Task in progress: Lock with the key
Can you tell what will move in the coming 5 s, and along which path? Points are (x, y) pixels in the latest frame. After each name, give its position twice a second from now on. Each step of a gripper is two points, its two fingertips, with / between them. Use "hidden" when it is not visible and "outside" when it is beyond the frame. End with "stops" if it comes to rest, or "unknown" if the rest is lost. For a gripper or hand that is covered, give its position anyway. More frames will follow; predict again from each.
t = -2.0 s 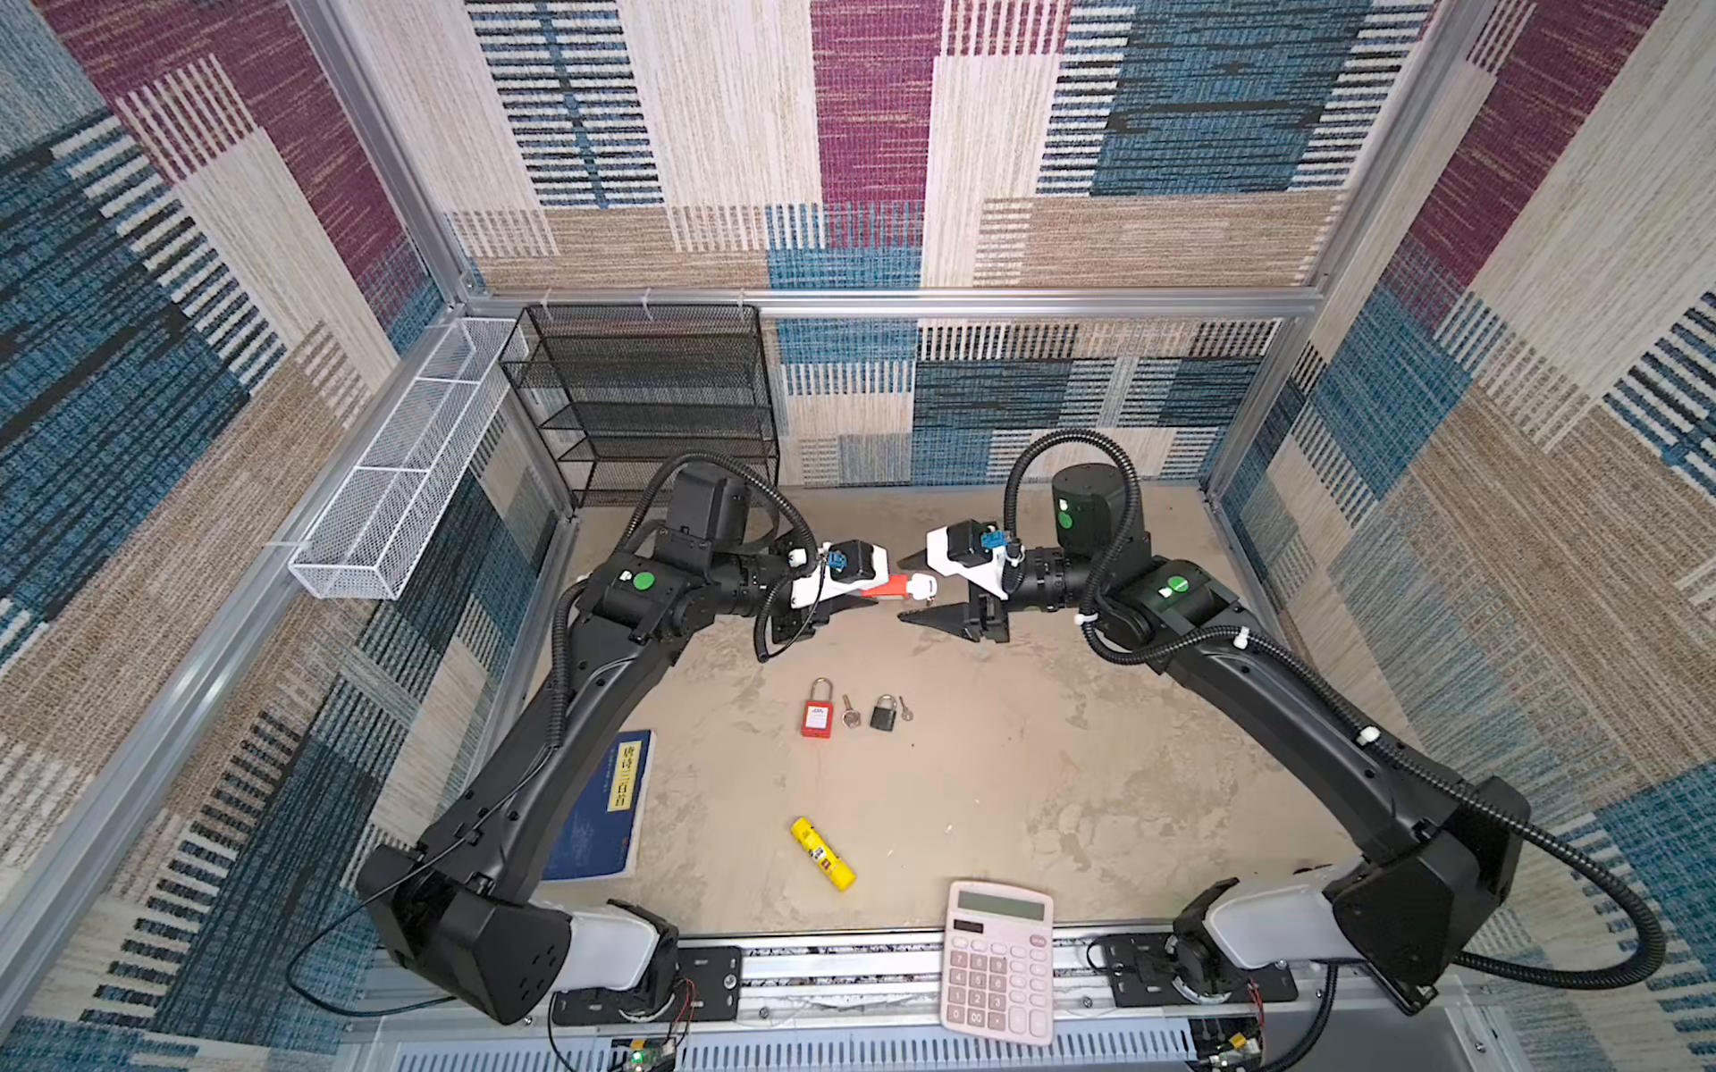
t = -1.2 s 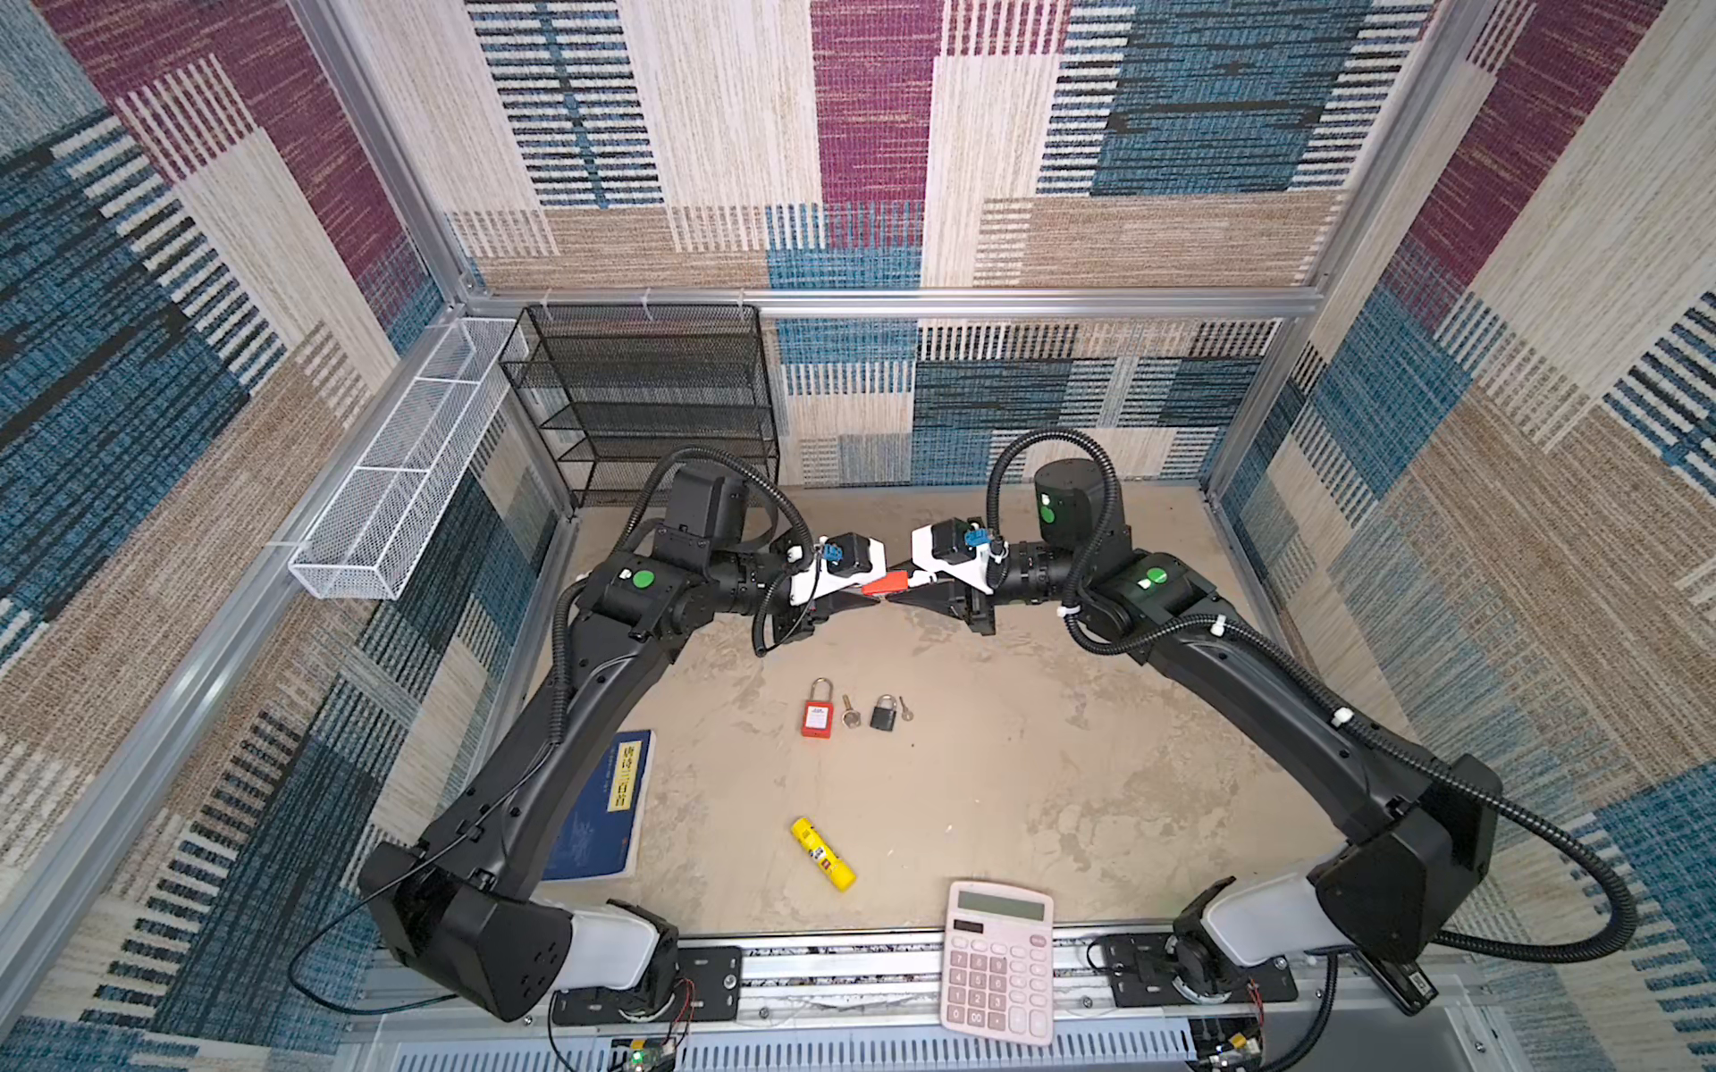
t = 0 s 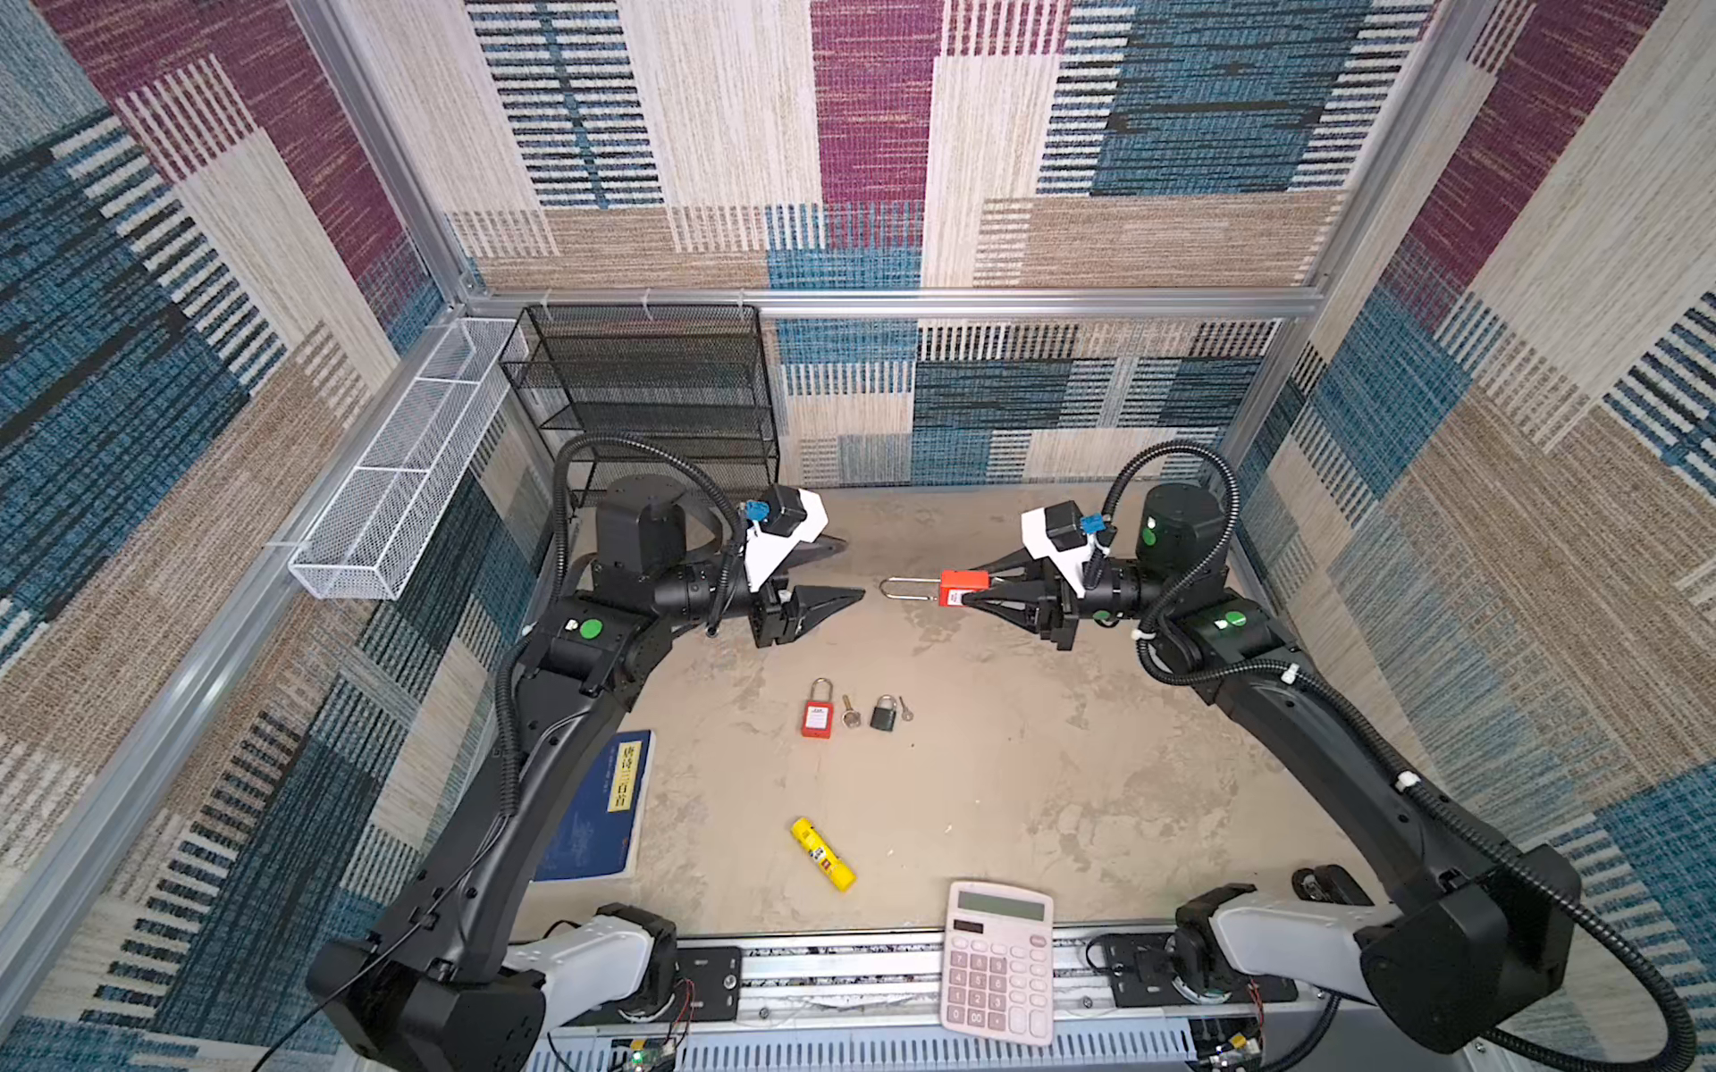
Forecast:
red padlock: (938, 587) (938, 576) (938, 563) (936, 565) (934, 563) (931, 561) (927, 560) (925, 559) stops
small silver key: (1000, 590) (1000, 579) (998, 565) (995, 565) (993, 563) (990, 561) (986, 560) (981, 559) (975, 559) stops
robot's left gripper: (845, 547)/(862, 592) (866, 541)/(875, 566) (860, 542)/(870, 574) (868, 548)/(874, 568) (873, 558)/(875, 565) (879, 565)/(879, 566) (878, 564)/(879, 566) (888, 566)/(889, 568) (896, 561)/(900, 574) (899, 550)/(908, 582) (912, 554)/(918, 576)
robot's right gripper: (964, 596)/(964, 578) (964, 587)/(963, 569) (961, 572)/(961, 555) (961, 574)/(958, 556) (957, 573)/(955, 555) (954, 570)/(952, 552) (952, 569)/(949, 552) (940, 571)/(936, 554) stops

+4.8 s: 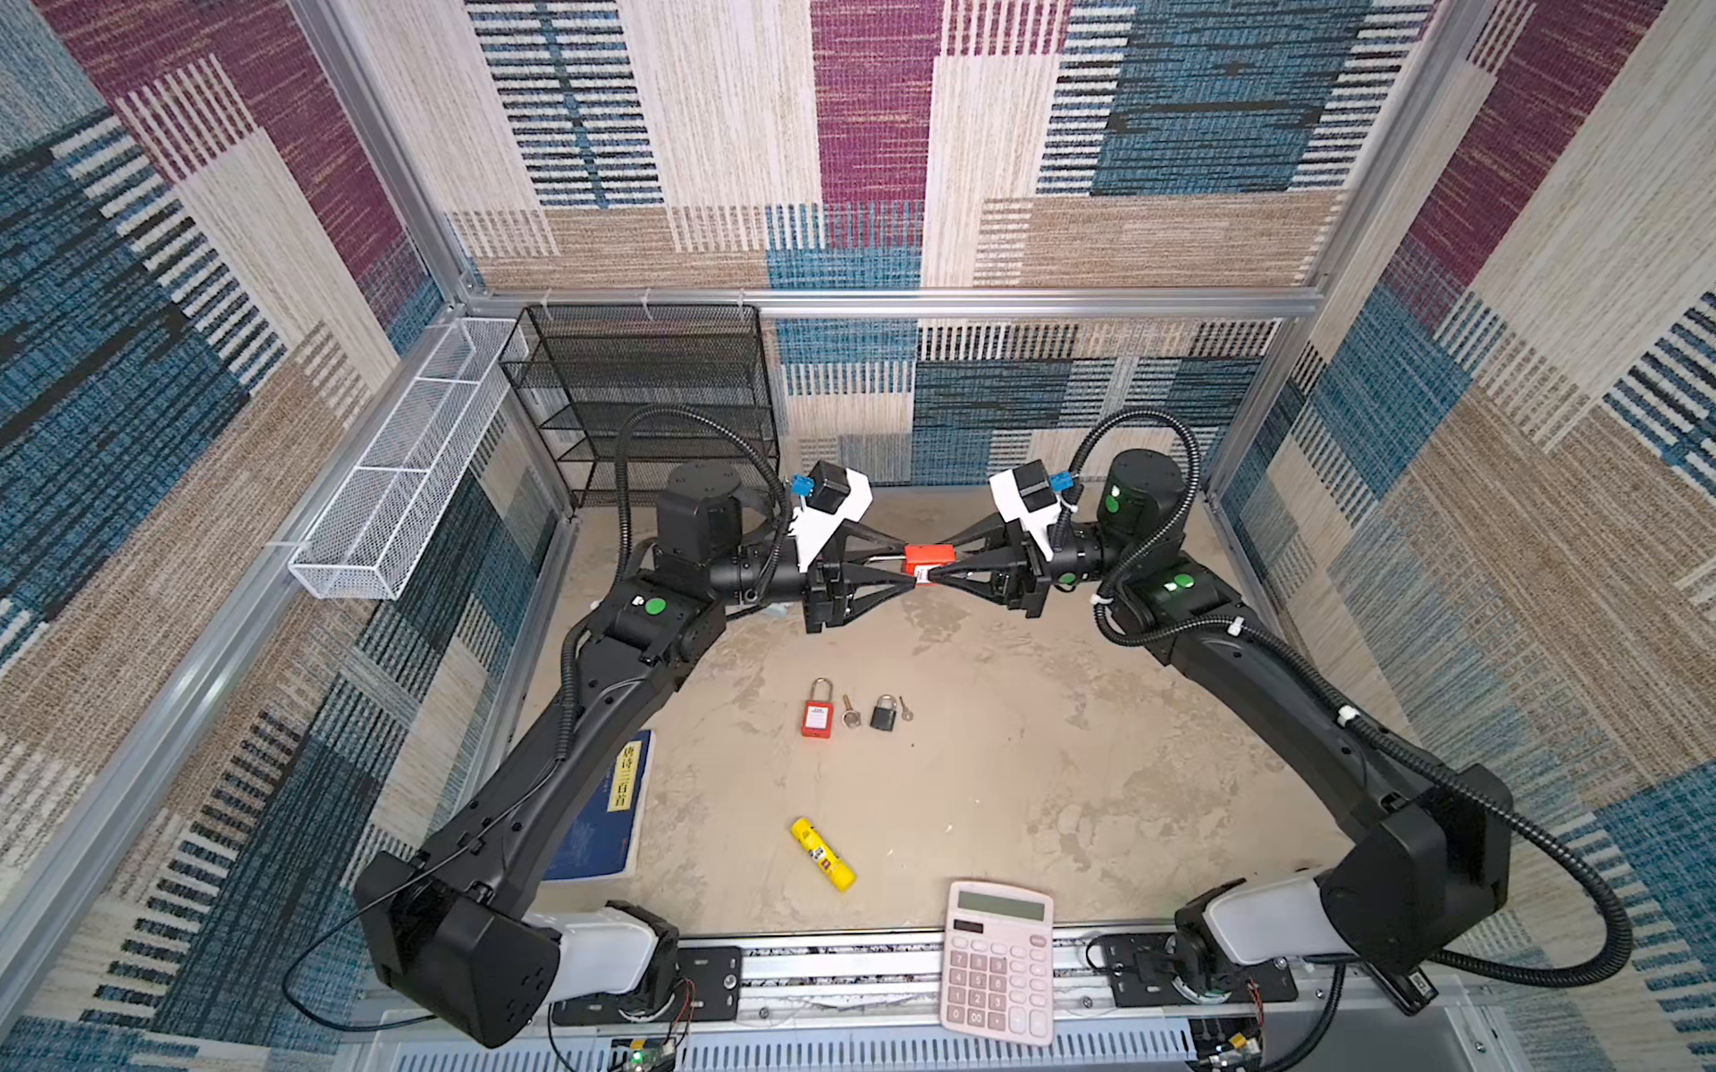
red padlock: (912, 560) (912, 560) (911, 560) (909, 560) (909, 562) (909, 564) (907, 565) (896, 568) (892, 595) (919, 650) (936, 687)
small silver key: (965, 563) (965, 563) (964, 563) (963, 563) (963, 565) (961, 565) (962, 567) (977, 559) (1006, 533) (1051, 496) (1080, 486)
robot's left gripper: (905, 549)/(914, 581) (918, 562)/(920, 568) (916, 558)/(919, 570) (915, 559)/(918, 571) (914, 560)/(917, 572) (912, 561)/(916, 573) (911, 561)/(915, 573) (893, 554)/(897, 567) (891, 591)/(894, 602) (927, 656)/(930, 664) (948, 685)/(951, 694)
robot's right gripper: (930, 573)/(927, 555) (927, 572)/(924, 555) (934, 595)/(925, 545) (960, 594)/(951, 547) (957, 578)/(953, 560) (954, 568)/(953, 564) (958, 568)/(957, 564) (979, 566)/(978, 562) (1011, 538)/(1012, 535) (1061, 497)/(1064, 495) (1092, 486)/(1095, 483)

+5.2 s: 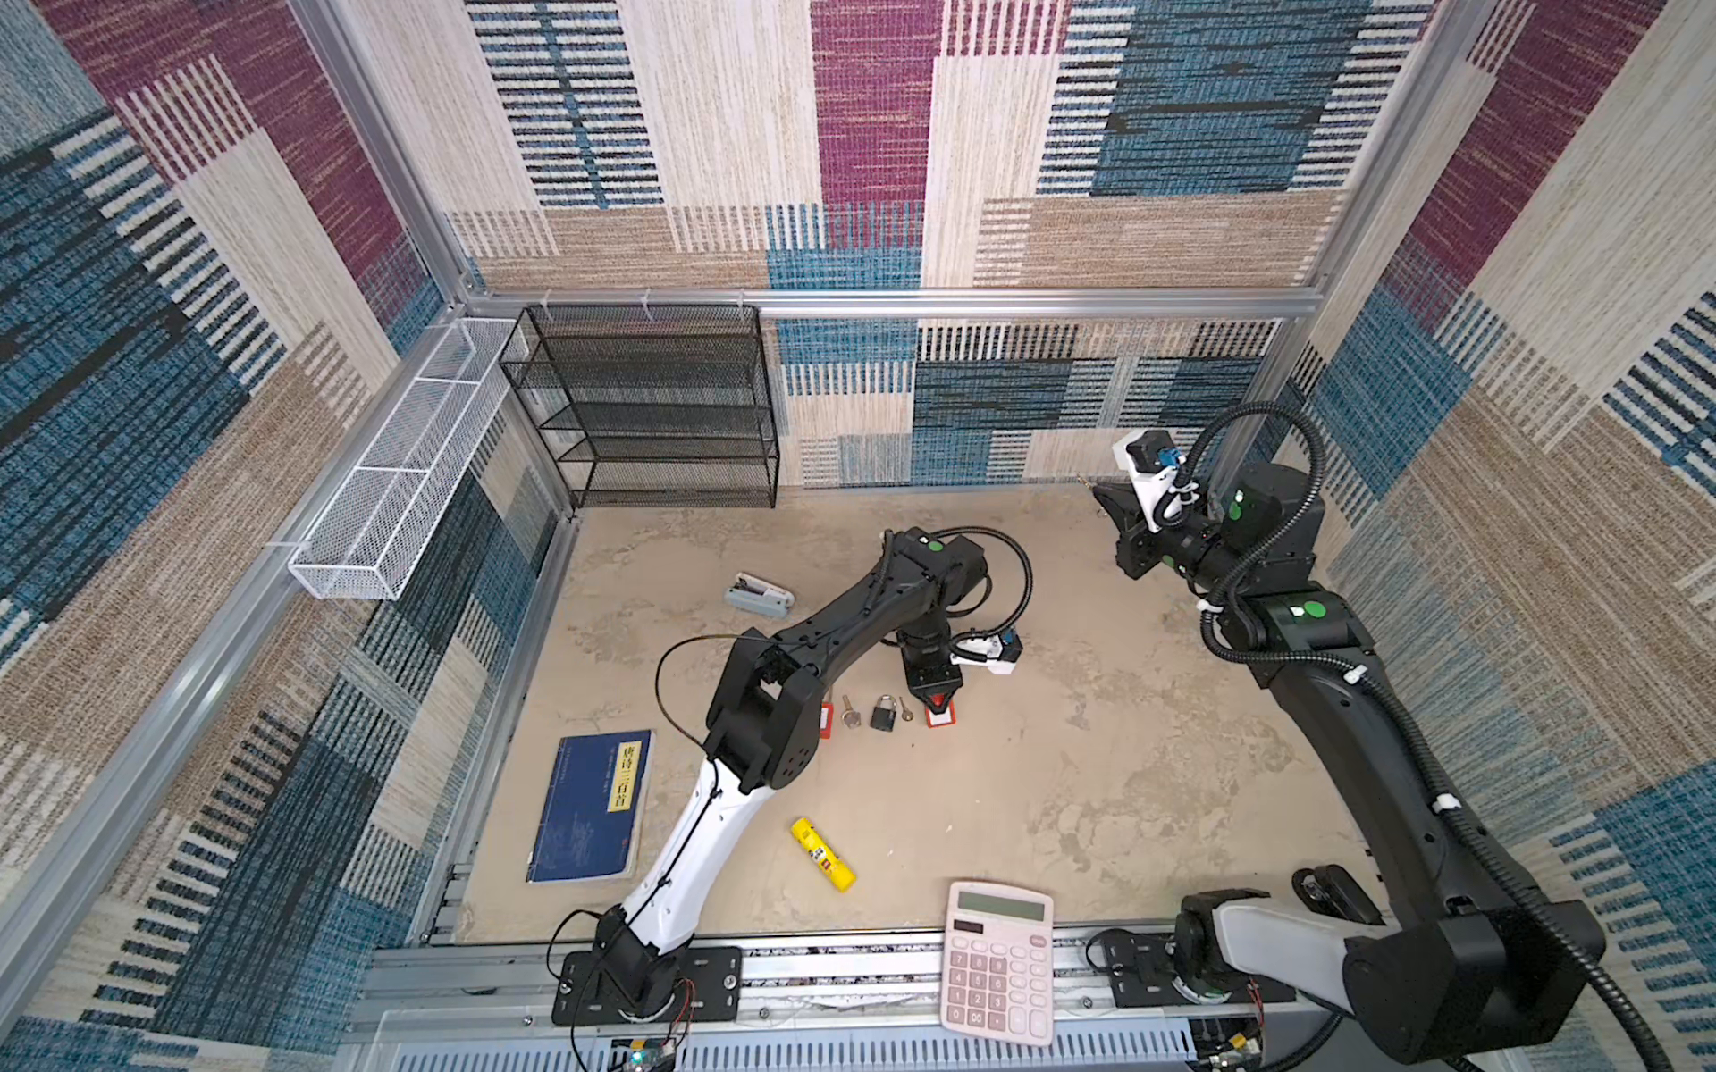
small silver key: (1089, 485) (1088, 485) (1085, 485) (1084, 485) (1086, 485) (1075, 552) (1000, 667) (984, 689) (970, 703) (961, 708) (957, 712)
robot's left gripper: (939, 701)/(940, 709) (934, 713)/(936, 722) (931, 707)/(933, 722) (936, 682)/(940, 716) (941, 644)/(949, 686) (885, 570)/(915, 607) (828, 603)/(865, 635) (814, 616)/(852, 647) stops
robot's right gripper: (1095, 490)/(1099, 488) (1094, 493)/(1097, 491) (1093, 492)/(1096, 490) (1092, 493)/(1095, 490) (1093, 494)/(1096, 492) (1082, 557)/(1085, 557) (1006, 671)/(1007, 673) (994, 694)/(996, 697) (977, 707)/(978, 710) (965, 706)/(967, 709) (951, 683)/(966, 724)

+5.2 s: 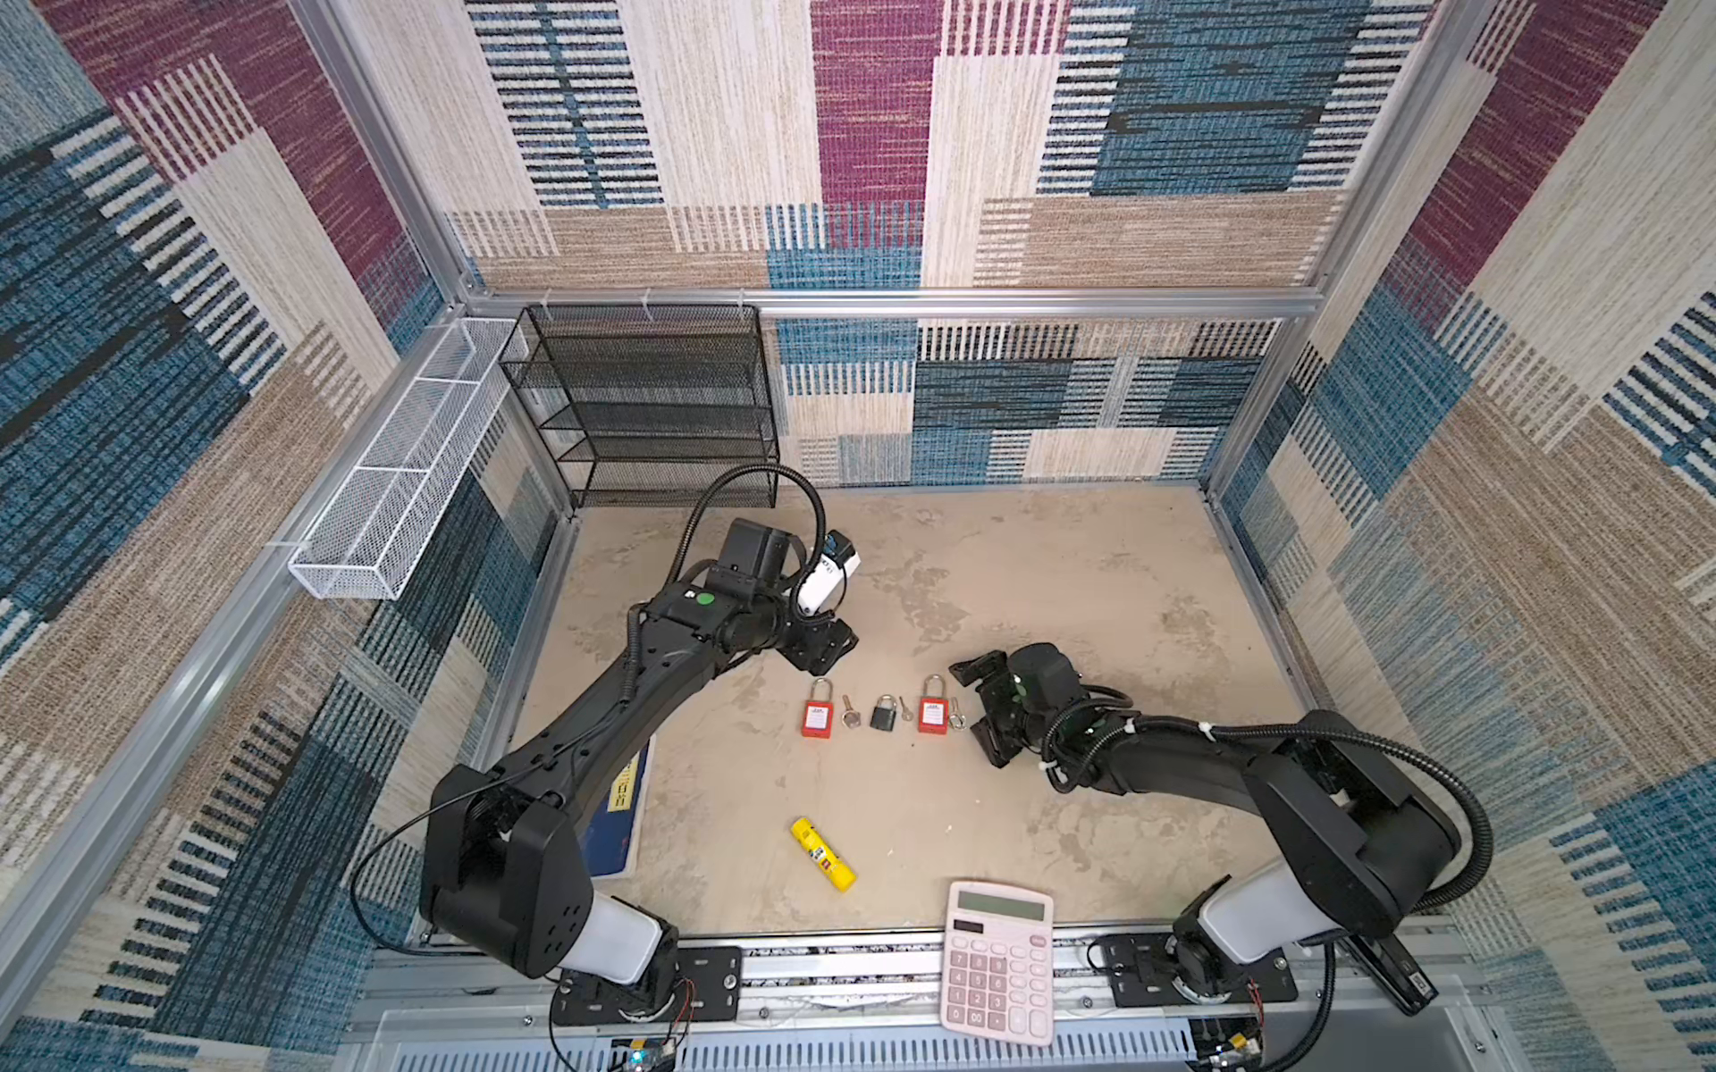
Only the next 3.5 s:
robot's left gripper: (816, 611)/(854, 642) (798, 601)/(852, 637) (695, 611)/(765, 624) (631, 684)/(703, 678) (642, 664)/(711, 660) (655, 652)/(722, 653) (614, 669)/(682, 656) (638, 621)/(703, 616)
robot's right gripper: (953, 670)/(974, 727) (984, 616)/(1019, 667) (1120, 563)/(1181, 599) (1148, 635)/(1220, 662) (1129, 629)/(1201, 644) (1108, 631)/(1179, 635) stops

